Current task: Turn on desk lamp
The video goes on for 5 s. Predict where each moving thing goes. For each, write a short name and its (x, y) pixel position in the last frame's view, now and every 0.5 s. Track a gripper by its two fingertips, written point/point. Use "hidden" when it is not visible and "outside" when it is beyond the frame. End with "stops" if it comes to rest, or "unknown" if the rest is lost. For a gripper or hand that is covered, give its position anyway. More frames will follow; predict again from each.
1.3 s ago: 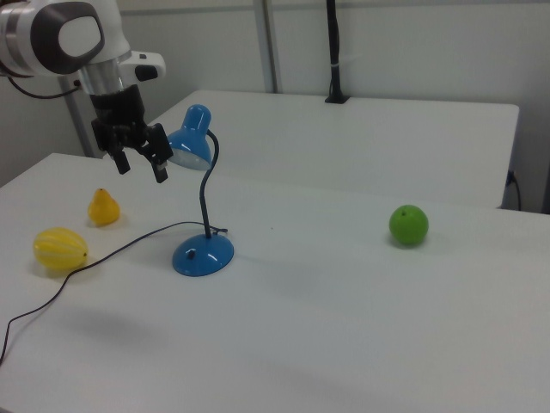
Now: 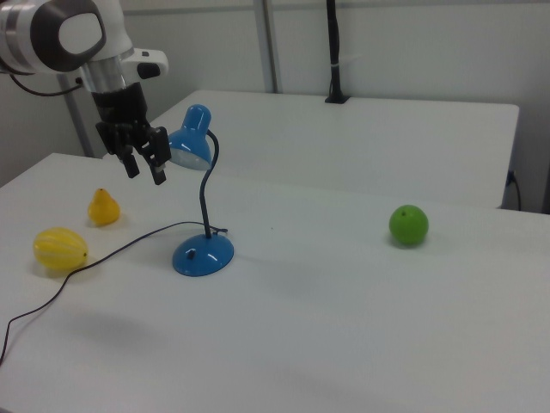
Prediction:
gripper: (162, 181)/(135, 175) (149, 182)/(149, 182) (144, 203)/(144, 203) (155, 240)/(154, 240) (165, 263)/(165, 263) (179, 269)/(179, 269) (186, 259)/(185, 259) (189, 252)/(189, 252) stops

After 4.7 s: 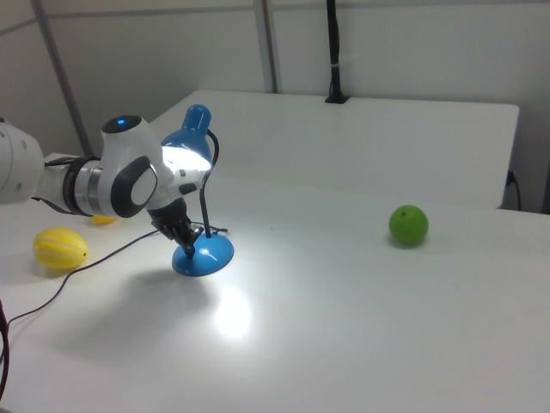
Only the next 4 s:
gripper: (192, 253)/(192, 252) (192, 252)/(192, 252) (192, 255)/(191, 254) (177, 256)/(177, 256) (158, 226)/(158, 226) (149, 194)/(148, 194) (149, 192)/(132, 189) (152, 175)/(116, 170) (155, 169)/(120, 162)

